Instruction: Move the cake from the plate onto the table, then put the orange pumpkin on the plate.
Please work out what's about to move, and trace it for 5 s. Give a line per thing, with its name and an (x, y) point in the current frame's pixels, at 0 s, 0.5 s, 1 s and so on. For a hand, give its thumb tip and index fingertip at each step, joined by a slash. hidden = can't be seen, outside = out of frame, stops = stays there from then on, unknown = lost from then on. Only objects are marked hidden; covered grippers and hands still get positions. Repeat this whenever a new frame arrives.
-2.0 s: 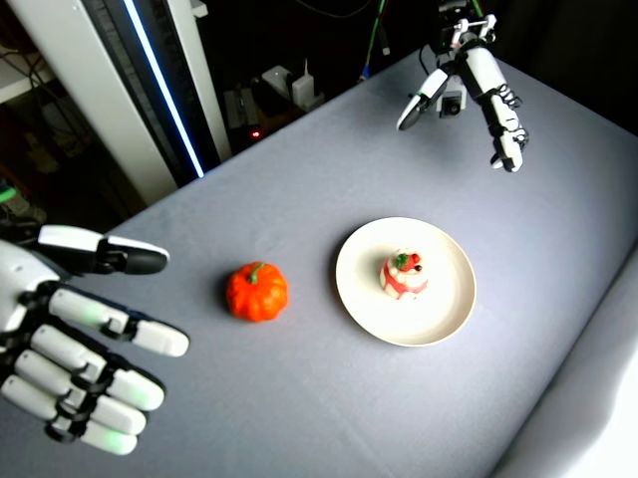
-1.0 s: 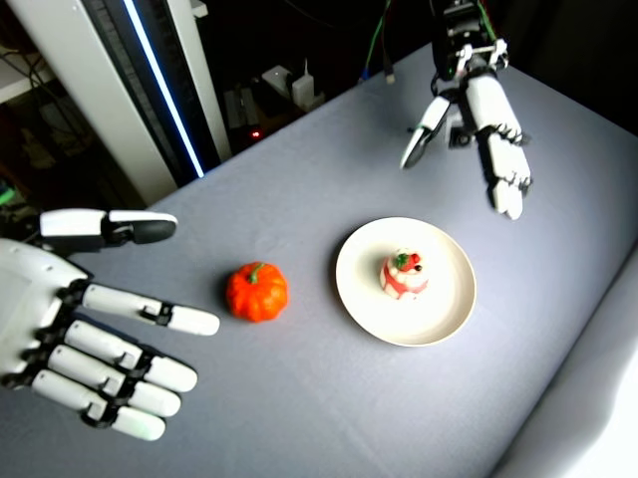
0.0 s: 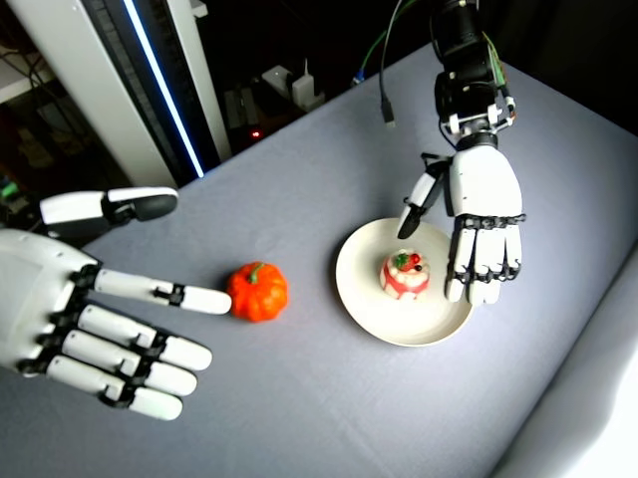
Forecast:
small red and white cake: (404, 275) (404, 277) (403, 277) (405, 269) (416, 245) (428, 218) (437, 192) (447, 166) (446, 165) (445, 177) (446, 183)
left robot hand: (175, 198)/(228, 304) (175, 192)/(230, 299) (174, 186)/(232, 295) (174, 183)/(233, 294) (174, 183)/(234, 294) (175, 183)/(234, 294) (175, 184)/(232, 294) (175, 184)/(231, 295) (175, 181)/(231, 293) (175, 178)/(231, 292) (176, 178)/(239, 283)
right robot hand: (402, 236)/(453, 299) (387, 250)/(433, 309) (383, 257)/(416, 309) (385, 256)/(406, 293) (395, 240)/(416, 267) (407, 215)/(429, 240) (416, 191)/(437, 214) (425, 166)/(446, 187) (426, 161)/(455, 191) (421, 158)/(475, 197) (435, 123)/(518, 154)

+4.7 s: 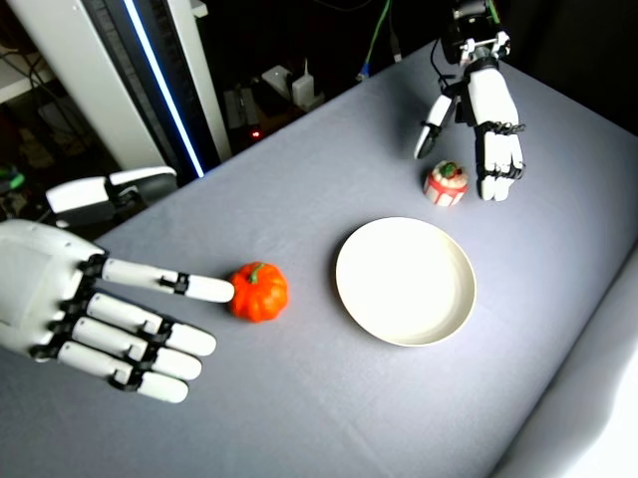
left robot hand: (175, 177)/(231, 292) (177, 178)/(244, 277) (184, 181)/(265, 265) (213, 204)/(303, 269) (228, 227)/(313, 279) (232, 236)/(310, 282) (233, 244)/(299, 289) (234, 252)/(288, 295) (248, 252)/(297, 286) (283, 246)/(330, 268) (336, 240)/(380, 254)
right robot hand: (418, 156)/(486, 198) (446, 102)/(540, 124) (467, 60)/(578, 67) (459, 69)/(562, 78) (453, 72)/(555, 86) (450, 77)/(550, 91) (452, 77)/(548, 92) (455, 78)/(546, 93) (455, 80)/(542, 96) (450, 86)/(536, 103) (443, 96)/(528, 113)

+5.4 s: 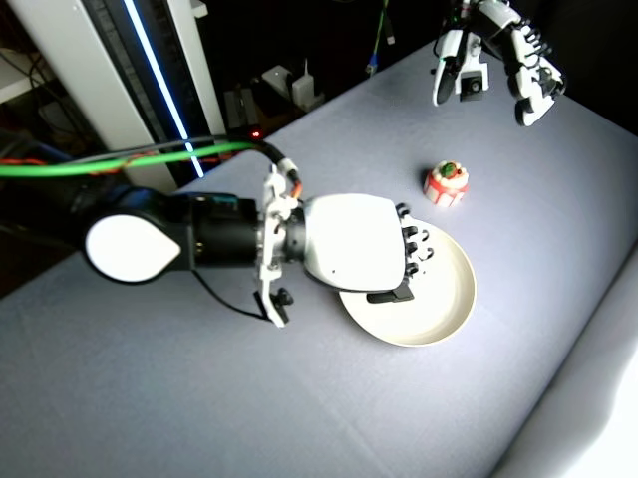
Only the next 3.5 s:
left robot hand: (379, 235)/(421, 242) (389, 251)/(424, 261) (396, 245)/(434, 253) (396, 254)/(436, 263) (394, 255)/(449, 264) (380, 248)/(459, 256) (345, 239)/(427, 244) (324, 234)/(408, 237)
right robot hand: (437, 104)/(521, 122) (436, 109)/(516, 127) (432, 112)/(505, 110) (430, 113)/(508, 110) (426, 113)/(507, 112) (425, 114)/(507, 113) (425, 116)/(507, 117) (425, 117)/(506, 119)

